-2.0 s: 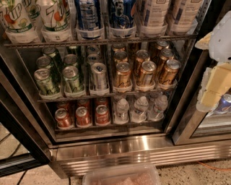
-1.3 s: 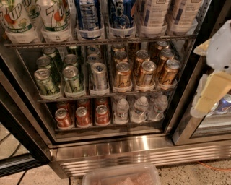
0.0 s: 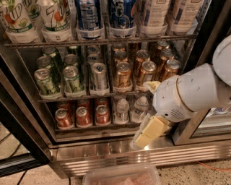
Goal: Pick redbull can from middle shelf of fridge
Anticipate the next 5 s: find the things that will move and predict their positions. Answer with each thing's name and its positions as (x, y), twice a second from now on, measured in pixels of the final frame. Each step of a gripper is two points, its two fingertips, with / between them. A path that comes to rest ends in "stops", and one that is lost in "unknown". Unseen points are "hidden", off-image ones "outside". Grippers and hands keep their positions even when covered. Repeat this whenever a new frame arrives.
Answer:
robot gripper with yellow fingers: (133, 147)/(144, 84) (129, 149)/(143, 87) (117, 154)/(138, 95) (109, 142)/(138, 91) (101, 131)/(137, 88) (96, 123)/(138, 85) (97, 121)/(139, 83) (95, 116)/(135, 83) (94, 107)/(123, 83) (93, 99)/(114, 84) (94, 95)/(111, 84)

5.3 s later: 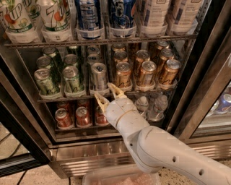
silver and blue Red Bull can: (99, 78) (99, 78) (99, 78) (99, 78) (97, 78) (97, 78) (99, 78) (100, 75) (104, 74) (110, 80) (118, 92)
silver and blue Red Bull can: (95, 68) (95, 68) (95, 68) (95, 68) (95, 68) (95, 68) (95, 68) (95, 69) (95, 73) (96, 76) (96, 77)
silver and blue Red Bull can: (95, 59) (95, 59) (95, 59) (95, 59) (95, 59) (95, 59) (95, 59) (95, 60) (95, 63) (95, 66) (95, 66)
robot gripper with yellow fingers: (95, 93)/(109, 84) (92, 90)/(110, 80) (90, 84)/(108, 73) (90, 83)/(107, 73) (88, 82)/(105, 73) (88, 83)/(104, 73) (90, 81)/(106, 71) (89, 78)/(106, 68) (92, 79)/(110, 66) (99, 86)/(117, 74) (107, 96)/(125, 84)

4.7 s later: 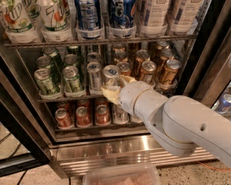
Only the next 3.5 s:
silver and blue Red Bull can: (112, 83) (119, 91) (123, 89) (131, 79) (137, 75) (137, 74) (130, 79) (126, 89)
robot gripper with yellow fingers: (102, 89)/(119, 76) (108, 95)/(126, 83) (112, 91)/(130, 79) (121, 84)/(139, 71) (126, 79)/(144, 66) (128, 80)/(144, 64) (124, 88)/(137, 66) (122, 99)/(133, 71)

